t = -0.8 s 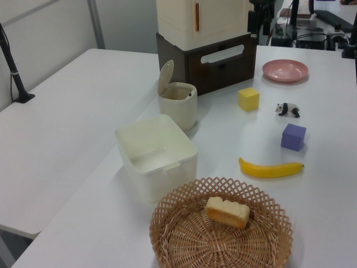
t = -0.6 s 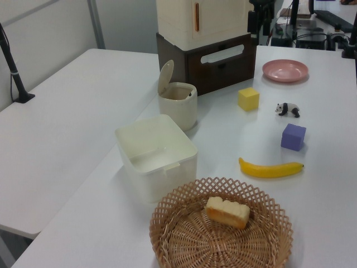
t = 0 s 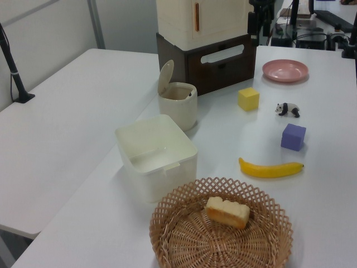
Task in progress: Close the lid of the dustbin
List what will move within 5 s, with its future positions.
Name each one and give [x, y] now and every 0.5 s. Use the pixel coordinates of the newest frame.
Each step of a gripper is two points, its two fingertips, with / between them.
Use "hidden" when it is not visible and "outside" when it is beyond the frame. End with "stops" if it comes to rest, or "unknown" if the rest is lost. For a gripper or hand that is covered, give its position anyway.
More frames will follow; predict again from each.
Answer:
cream dustbin lid: [166, 77] [166, 77] [166, 77] [166, 77] [166, 77] [166, 77] [166, 77] [173, 83] [177, 89] stops
gripper: [266, 37]/[256, 46] [264, 43]/[258, 49] [259, 48]/[259, 48] [221, 49]/[221, 49] [182, 47]/[182, 47] [165, 50]/[165, 50] [161, 61]/[160, 61] [176, 76]/[176, 76] [182, 95]/[182, 95] [181, 95]/[181, 95] [196, 73]/[195, 74]

